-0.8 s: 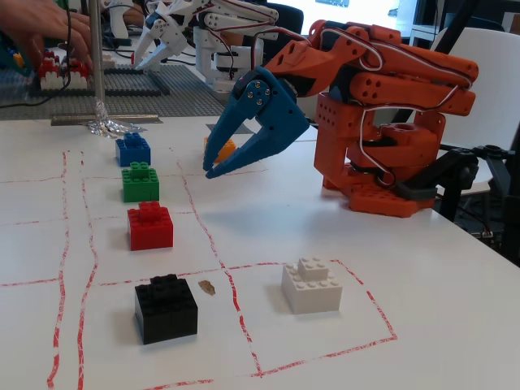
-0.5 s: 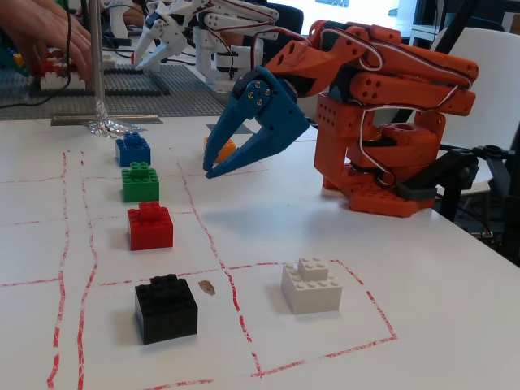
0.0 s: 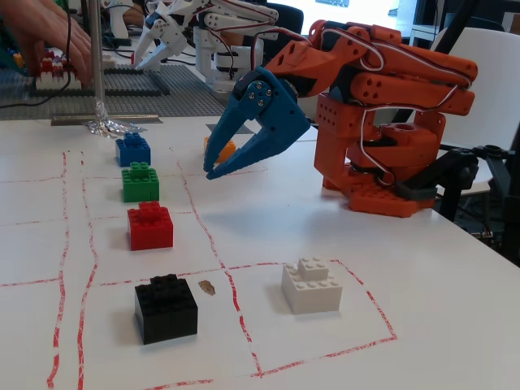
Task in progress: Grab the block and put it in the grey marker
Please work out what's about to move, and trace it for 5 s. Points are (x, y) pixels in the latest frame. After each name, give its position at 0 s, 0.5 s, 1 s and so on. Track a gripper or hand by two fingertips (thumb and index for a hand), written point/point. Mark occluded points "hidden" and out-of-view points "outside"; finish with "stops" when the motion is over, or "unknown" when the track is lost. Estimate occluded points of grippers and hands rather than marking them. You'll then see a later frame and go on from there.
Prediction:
blue toy block: (133, 150) (133, 150) (133, 150) (133, 150) (133, 150) (133, 150) (133, 150) (132, 151) (133, 151) (153, 136) (178, 96)
human hand: (34, 75)/(83, 83) outside outside outside outside (75, 29)/(88, 41) (84, 62)/(106, 71) (97, 54)/(119, 55) (113, 43)/(132, 38) (103, 37)/(120, 32) (83, 47)/(108, 51)
gripper: (215, 178)/(215, 178) (215, 179)/(215, 179) (209, 167)/(209, 167) (167, 138)/(167, 138) (153, 144)/(160, 143) (141, 143)/(176, 141) (147, 155)/(187, 152) (141, 168)/(183, 163) (131, 166)/(157, 165) (159, 154)/(182, 152) (186, 121)/(196, 114)

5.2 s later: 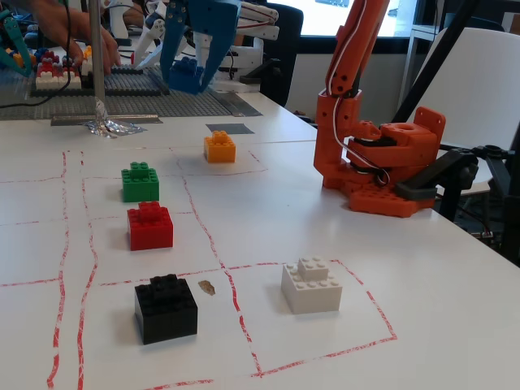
blue toy block: (186, 76) (205, 90) (224, 104) (234, 115) (233, 120) stops
human hand: (78, 62)/(107, 71) (75, 60)/(100, 69) (73, 59)/(94, 67) (71, 57)/(88, 62) (67, 47)/(84, 53) (55, 26)/(76, 37) outside outside outside outside outside
gripper: (199, 96)/(203, 89) (232, 97)/(231, 92) (252, 114)/(248, 111) (247, 132)/(242, 128) (255, 132)/(246, 129) (249, 86)/(236, 83) (245, 112)/(236, 106) (186, 134)/(186, 134) (208, 185)/(208, 185) (209, 177)/(209, 177) (213, 176)/(213, 176)

